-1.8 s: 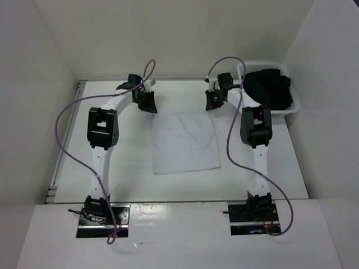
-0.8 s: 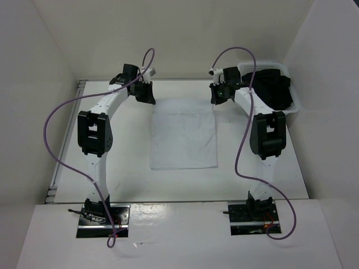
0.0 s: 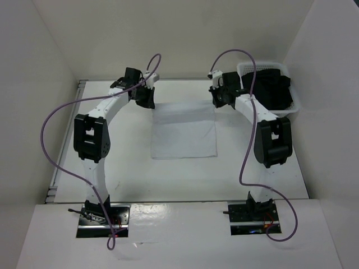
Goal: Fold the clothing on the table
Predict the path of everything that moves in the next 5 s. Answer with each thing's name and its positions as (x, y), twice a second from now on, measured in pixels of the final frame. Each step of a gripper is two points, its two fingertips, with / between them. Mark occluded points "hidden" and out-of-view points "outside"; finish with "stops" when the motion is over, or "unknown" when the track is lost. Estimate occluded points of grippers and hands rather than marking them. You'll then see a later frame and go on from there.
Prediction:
white cloth garment: (184, 130) (180, 143) (190, 148) (192, 150) (192, 150) (192, 150) (193, 149) (193, 150) (194, 162) (194, 166) (194, 166)
robot's left gripper: (153, 107)/(153, 107) (145, 124)/(146, 124) (143, 137)/(144, 140) (136, 132)/(141, 137) (114, 124)/(132, 132) (110, 126)/(128, 131) stops
robot's right gripper: (214, 102)/(214, 102) (212, 123)/(212, 123) (219, 134)/(221, 131) (211, 169)/(212, 159) (196, 153)/(199, 137) (196, 150)/(199, 136) (198, 145)/(199, 141) (198, 140)/(198, 140) (196, 168)/(196, 165) (198, 182)/(197, 176) (195, 159)/(202, 144)

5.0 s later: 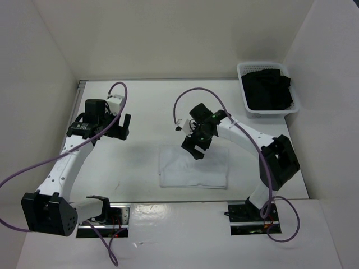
white cloth garment: (194, 166) (194, 166) (191, 161) (187, 154) (184, 136) (181, 123) (181, 123) (181, 124) (180, 127) (178, 130) (178, 132)
robot's left gripper: (110, 127)/(128, 132) (109, 128)/(127, 133) (107, 128)/(126, 132) (107, 128)/(125, 132) (106, 128)/(125, 132) (118, 125)/(135, 130) (148, 112)/(154, 114) (147, 106)/(153, 108) (151, 113)/(152, 113) (147, 130)/(147, 130) (144, 133)/(144, 133)
robot's right gripper: (195, 159)/(202, 144) (192, 167)/(201, 152) (195, 172)/(204, 159) (188, 157)/(197, 144) (184, 127)/(193, 114) (189, 120)/(200, 107) (203, 127)/(216, 116) (201, 127)/(214, 115) (201, 126)/(214, 115) (205, 128)/(219, 119) (211, 124)/(224, 120)

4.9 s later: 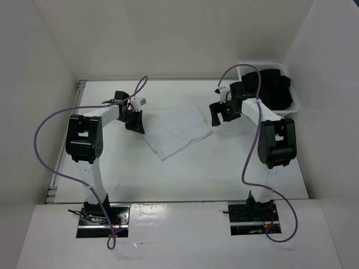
white cloth garment: (178, 132) (177, 132) (177, 132) (177, 133) (173, 133) (171, 136) (169, 139) (169, 140) (171, 138) (166, 140) (164, 142)
robot's right gripper: (212, 125)/(226, 120) (203, 125)/(213, 122) (198, 126)/(205, 124) (201, 127)/(201, 127) (189, 117)/(189, 117) (165, 131)/(165, 131) (171, 142)/(171, 142) (188, 129)/(188, 129) (194, 123)/(194, 123) (170, 139)/(170, 139) (163, 161)/(165, 147)

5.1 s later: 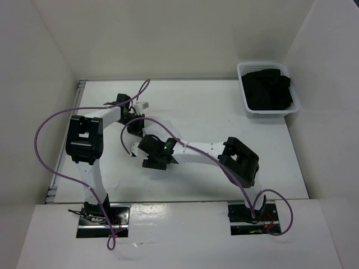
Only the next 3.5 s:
white cloth garment: (164, 142) (165, 143) (165, 143) (165, 143) (170, 152) (170, 175) (168, 180) (168, 180)
robot's left gripper: (146, 137)/(146, 137) (104, 113)/(120, 114) (141, 120)/(154, 128) (150, 128)/(163, 137) (163, 134)/(173, 144) (167, 163)/(172, 176) (159, 146)/(167, 164) (87, 124)/(111, 128)
robot's right gripper: (161, 163)/(163, 149) (185, 134)/(195, 117) (213, 134)/(228, 122) (213, 134)/(229, 122) (213, 134)/(229, 122) (216, 130)/(233, 119) (220, 128)/(237, 118) (231, 123)/(251, 116)

